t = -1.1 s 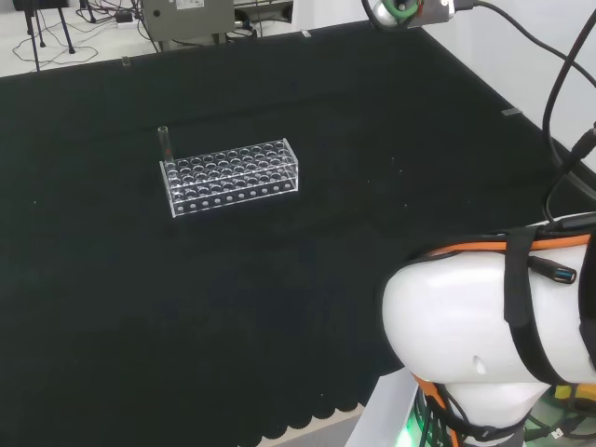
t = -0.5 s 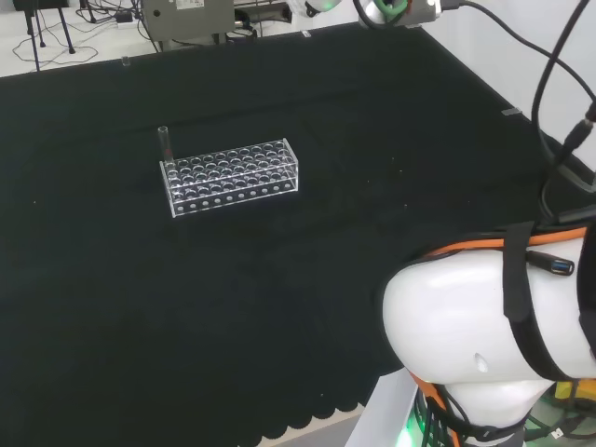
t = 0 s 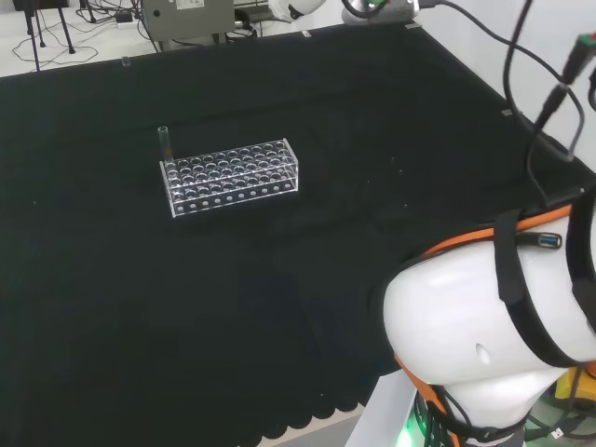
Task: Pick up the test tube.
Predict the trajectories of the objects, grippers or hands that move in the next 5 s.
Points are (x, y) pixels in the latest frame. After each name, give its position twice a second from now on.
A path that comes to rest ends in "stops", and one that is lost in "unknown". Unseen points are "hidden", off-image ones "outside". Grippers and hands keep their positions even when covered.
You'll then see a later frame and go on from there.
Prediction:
robot's hand: outside outside outside (217, 12) (202, 32) (183, 56) (175, 69) (170, 85) (168, 100) (163, 119) (162, 129)

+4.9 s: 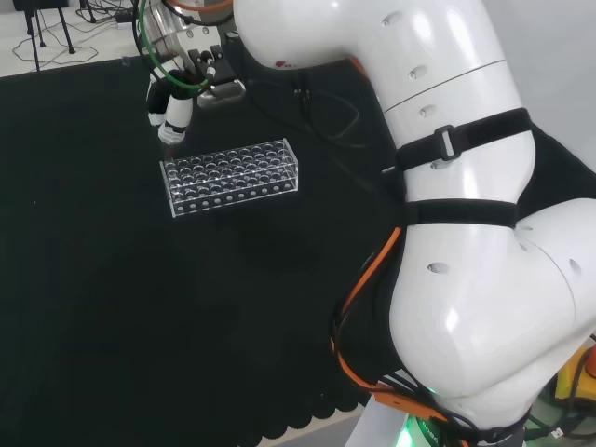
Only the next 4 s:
clear glass test tube: (168, 154) (168, 154) (168, 154) (167, 154) (166, 153) (167, 151) (167, 149) (165, 139) (163, 126)
robot's hand: (162, 128) (171, 133) (158, 136) (152, 136) (156, 136) (159, 139) (157, 125) (160, 111) (161, 95)

